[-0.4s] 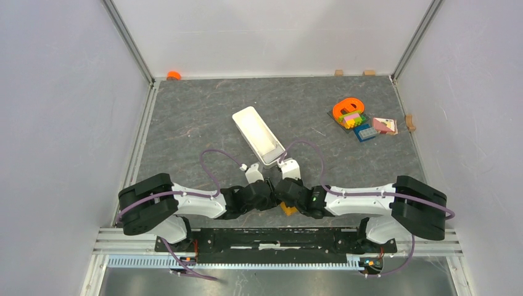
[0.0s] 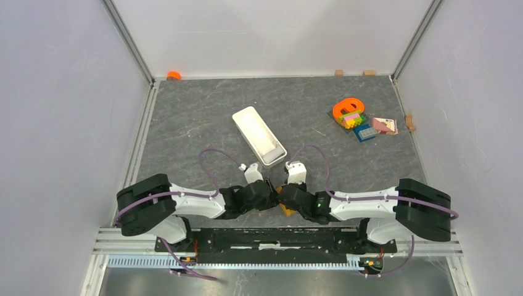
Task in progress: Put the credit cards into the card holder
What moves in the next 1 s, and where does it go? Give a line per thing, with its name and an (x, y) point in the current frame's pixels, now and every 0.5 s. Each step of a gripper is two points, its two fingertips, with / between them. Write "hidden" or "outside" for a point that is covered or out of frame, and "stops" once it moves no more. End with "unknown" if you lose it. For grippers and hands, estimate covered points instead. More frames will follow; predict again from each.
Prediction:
robot's left gripper: (275, 199)/(282, 198) (249, 190)/(268, 187) (208, 155)/(229, 148)
robot's right gripper: (287, 195)/(287, 195) (288, 185)/(301, 180) (325, 154)/(346, 153)

